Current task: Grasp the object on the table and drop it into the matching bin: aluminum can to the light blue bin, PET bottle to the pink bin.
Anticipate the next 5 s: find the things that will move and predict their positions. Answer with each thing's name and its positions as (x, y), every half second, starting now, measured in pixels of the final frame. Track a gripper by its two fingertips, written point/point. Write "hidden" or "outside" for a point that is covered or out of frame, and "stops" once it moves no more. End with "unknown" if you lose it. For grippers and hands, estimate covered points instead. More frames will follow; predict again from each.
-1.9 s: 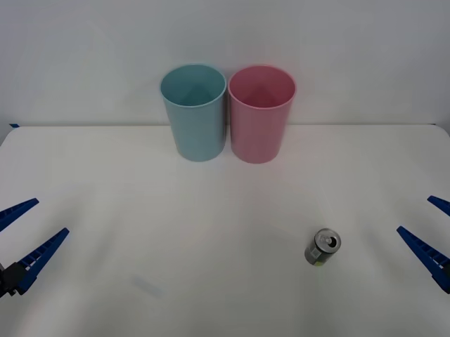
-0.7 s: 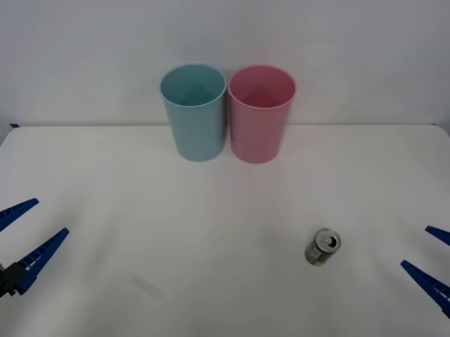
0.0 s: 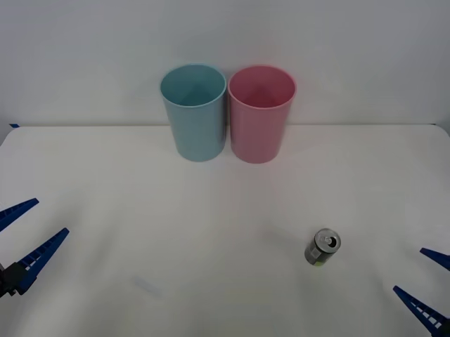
black aluminum can: (323, 247) (323, 247) (323, 247) (323, 247) (323, 247) (323, 247) (323, 247) (324, 247) (325, 247) (325, 232) (329, 213)
robot's right gripper: (400, 287)/(424, 253) (383, 292)/(405, 258) (359, 283)/(384, 252) (339, 275)/(365, 246) (321, 268)/(348, 240) (306, 258)/(334, 232) (300, 253)/(328, 227) (306, 247)/(322, 232) (313, 240)/(315, 238) (312, 226)/(314, 224) (315, 206)/(317, 204)

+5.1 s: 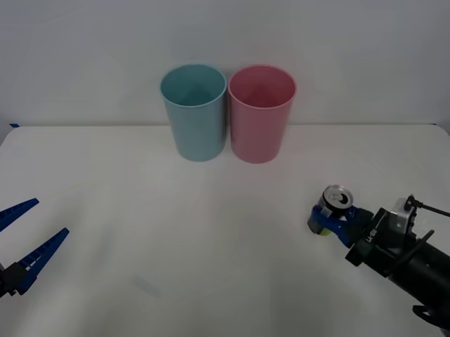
black aluminum can: (330, 210) (332, 183) (312, 149) (292, 115) (260, 85) (226, 55) (207, 46) (193, 41) (191, 41) hidden hidden
robot's right gripper: (316, 203)/(318, 201) (317, 176)/(319, 173) (296, 142)/(298, 140) (277, 107)/(279, 105) (246, 73)/(248, 71) (212, 46)/(215, 44) (191, 35)/(194, 34) (181, 32)/(184, 31) (175, 35)/(189, 31) (162, 40)/(201, 26) (165, 41)/(205, 26)

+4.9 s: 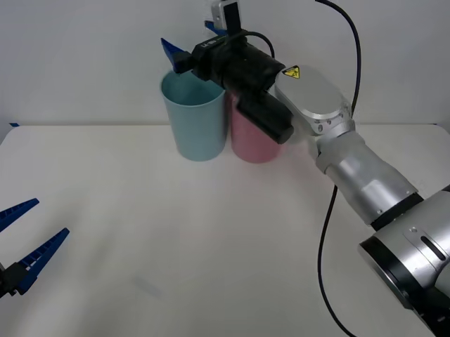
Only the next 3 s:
robot's right gripper: (164, 40)/(204, 25) (185, 66)/(221, 43) (227, 111)/(260, 80) (277, 156)/(304, 117) (325, 189)/(350, 148) (363, 220)/(388, 179) (369, 232)/(395, 193)

